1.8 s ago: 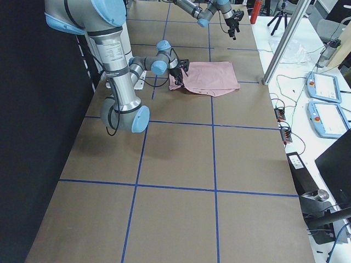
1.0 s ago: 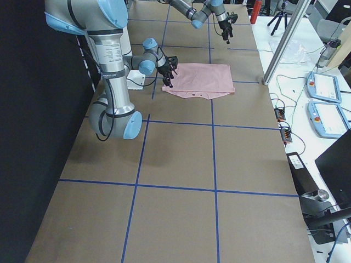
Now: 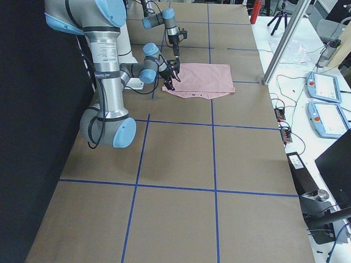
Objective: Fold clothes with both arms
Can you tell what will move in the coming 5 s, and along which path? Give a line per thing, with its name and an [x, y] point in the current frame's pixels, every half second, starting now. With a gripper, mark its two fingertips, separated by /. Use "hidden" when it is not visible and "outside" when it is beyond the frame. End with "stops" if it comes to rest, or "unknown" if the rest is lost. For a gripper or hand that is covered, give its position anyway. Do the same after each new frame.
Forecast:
robot's left gripper: [180, 56]/[179, 61] [171, 61]/[171, 66] [170, 63]/[170, 67] stops
robot's right gripper: [175, 79]/[174, 90] [175, 79]/[174, 90] [175, 79]/[174, 90] [175, 79]/[174, 90] [175, 79]/[174, 90] [175, 79]/[174, 90] [177, 81]/[175, 90] [176, 83]/[174, 90] [173, 86]/[171, 91] [172, 86]/[170, 91] [170, 87]/[169, 92]

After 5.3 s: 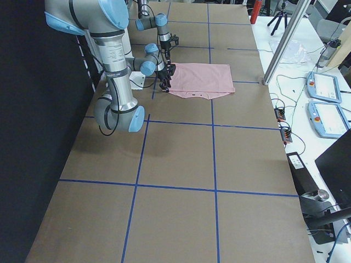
pink shirt: [200, 81] [200, 81] [200, 81] [194, 79] [187, 77] [181, 76] [183, 77] [185, 77] stops
robot's left gripper: [170, 64]/[170, 64] [170, 64]/[170, 64] [170, 64]/[170, 64] [170, 62]/[170, 62] [162, 43]/[162, 43] [164, 38]/[164, 38] [179, 47]/[179, 47] [190, 51]/[190, 51] [205, 54]/[204, 56] [210, 45]/[207, 52] [212, 30]/[208, 36]
robot's right gripper: [170, 88]/[168, 92] [170, 89]/[168, 92] [170, 90]/[170, 90] [168, 83]/[168, 84] [164, 73]/[163, 73] [162, 69]/[162, 69] [175, 70]/[174, 70] [191, 75]/[190, 76] [204, 80]/[203, 82] [213, 74]/[212, 82] [220, 78]/[221, 87]

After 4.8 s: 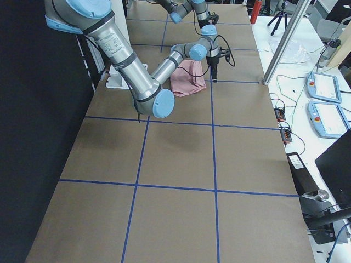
robot's left gripper: [211, 40]/[208, 46] [215, 16]/[210, 22] outside outside outside stops
robot's right gripper: [216, 73]/[215, 82] [225, 89]/[228, 100] [219, 131]/[223, 146] [200, 163]/[199, 182] [190, 172]/[187, 192] [189, 171]/[186, 190] [188, 172]/[185, 191] [188, 173]/[185, 192] [184, 176]/[180, 196] stops

